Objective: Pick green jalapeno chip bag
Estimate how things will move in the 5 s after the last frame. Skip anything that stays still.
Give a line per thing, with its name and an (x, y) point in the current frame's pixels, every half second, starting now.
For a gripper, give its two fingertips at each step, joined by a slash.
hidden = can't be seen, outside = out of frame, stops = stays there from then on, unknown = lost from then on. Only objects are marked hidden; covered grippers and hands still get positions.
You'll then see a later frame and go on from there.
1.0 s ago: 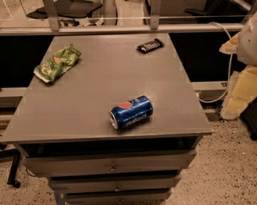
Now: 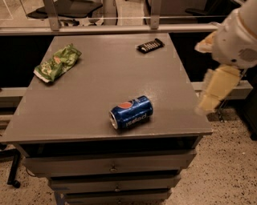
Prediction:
robot gripper with yellow fingers: (200, 113)/(199, 104) (165, 103)/(164, 94) (129, 92)/(129, 85) (100, 85)/(101, 78) (84, 84)/(85, 77) (69, 80)/(69, 72) (59, 73)/(60, 65) (56, 69)/(56, 61) (59, 68)/(58, 60) (59, 71)/(59, 61) (60, 71)/(59, 61)

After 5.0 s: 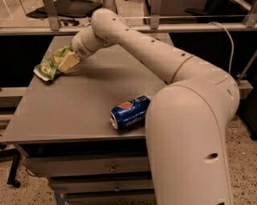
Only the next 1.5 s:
green jalapeno chip bag: (56, 62) (53, 61) (52, 58) (51, 55)
robot gripper with yellow fingers: (60, 71)/(59, 61) (60, 65)/(59, 59) (60, 57)/(59, 53) (59, 51)/(59, 48)

